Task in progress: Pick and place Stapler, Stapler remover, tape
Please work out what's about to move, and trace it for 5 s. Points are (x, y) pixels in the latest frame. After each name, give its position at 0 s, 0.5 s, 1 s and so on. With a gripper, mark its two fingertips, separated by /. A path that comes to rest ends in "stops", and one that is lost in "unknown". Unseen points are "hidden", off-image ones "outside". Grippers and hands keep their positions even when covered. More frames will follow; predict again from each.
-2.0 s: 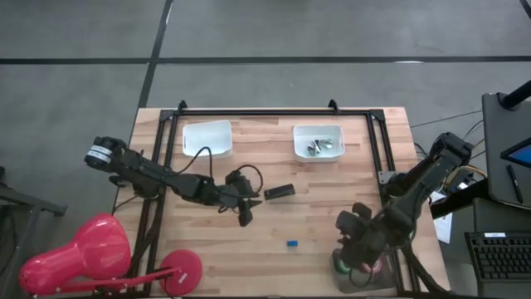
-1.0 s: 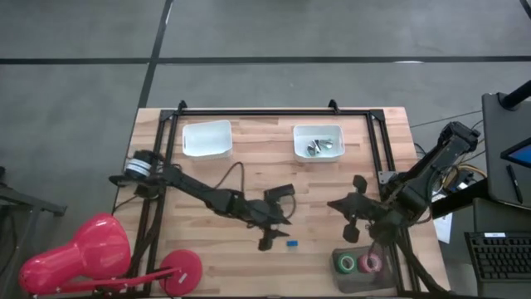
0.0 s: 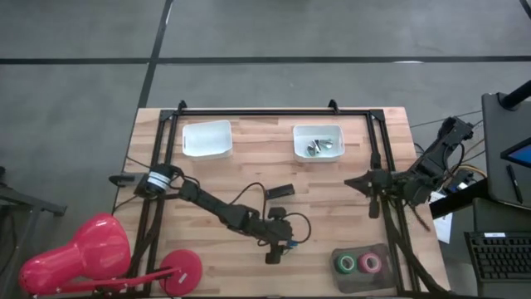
blue staple remover: (292, 243) (292, 243) (293, 242) (293, 240) (294, 239) hidden hidden (220, 154) (218, 146) (215, 139) (214, 135)
robot's left gripper: (293, 237)/(291, 249) (295, 238)/(294, 250) (294, 237)/(294, 245) (294, 235)/(294, 240) (292, 232)/(293, 237) (277, 206)/(278, 211) (248, 175)/(251, 179) (214, 147)/(218, 149) (211, 137)/(212, 138) (228, 153)/(228, 153) (242, 194)/(244, 200)
robot's right gripper: (344, 182)/(344, 182) (351, 179)/(351, 179) (352, 179)/(352, 179) (344, 192)/(344, 192) stops

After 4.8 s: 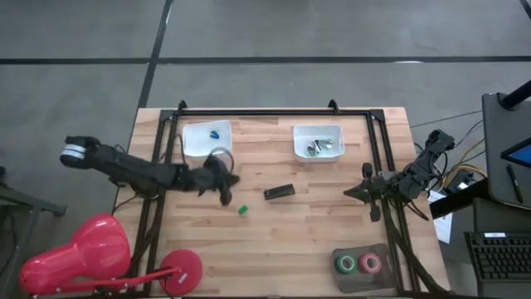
green staple remover: (242, 210) (242, 210) (242, 210) (242, 209) (242, 208) (242, 207) (241, 205) (242, 201) (245, 200) stops
robot's left gripper: (239, 177)/(240, 179) (244, 205)/(246, 214) (244, 212)/(247, 221) (240, 208)/(244, 216) (240, 208)/(244, 216) (241, 206)/(245, 213) (242, 206)/(244, 209) (243, 198)/(245, 200) (244, 195)/(244, 195) (247, 198)/(252, 205) (244, 198)/(252, 208)

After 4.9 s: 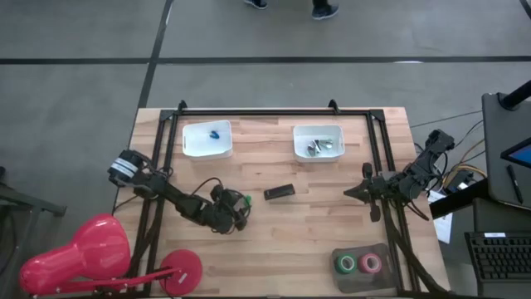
green staple remover: (247, 200) (248, 200) (248, 199) (245, 196) (239, 189) (223, 168) hidden hidden hidden hidden (204, 148)
robot's left gripper: (244, 198)/(251, 208) (247, 194)/(254, 204) (249, 196)/(254, 203) (250, 198)/(252, 201) (241, 189)/(244, 192) (224, 165)/(228, 168) (208, 139)/(211, 141) (203, 138)/(207, 140) (202, 139)/(207, 141) (225, 141)/(231, 147) (254, 185)/(255, 196)

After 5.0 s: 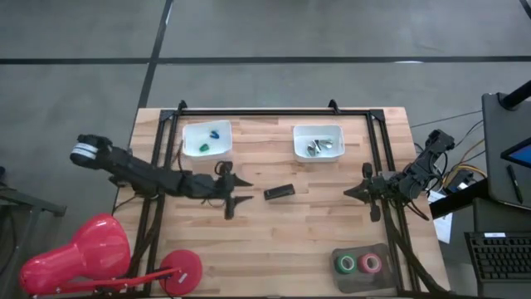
black stapler: (279, 192) (279, 192) (279, 192) (279, 192) (279, 192) (277, 188) (270, 180) (248, 163) (217, 143) (199, 140) (198, 140)
robot's left gripper: (253, 184)/(254, 195) (262, 184)/(264, 194) (268, 183)/(271, 195) (268, 186)/(272, 198) (271, 189)/(273, 197) (271, 188)/(273, 194) (264, 181)/(266, 187) (244, 164)/(247, 170) (205, 145)/(211, 150) (192, 145)/(198, 148) (192, 146)/(199, 149)

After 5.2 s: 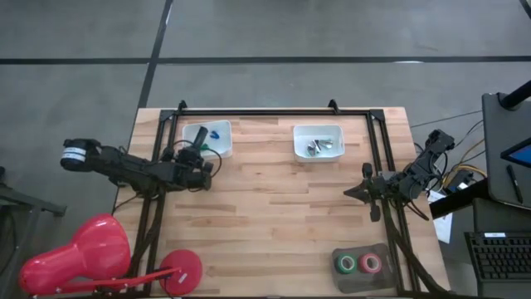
blue staple remover: (214, 135) (215, 135) (217, 157) stops
robot's left gripper: (193, 147)/(199, 149) (193, 148)/(200, 150) (194, 147)/(201, 150) (194, 145)/(203, 149) (217, 149)/(224, 154) (234, 179)/(234, 180) (220, 184)/(220, 185) (213, 175)/(213, 176) stops

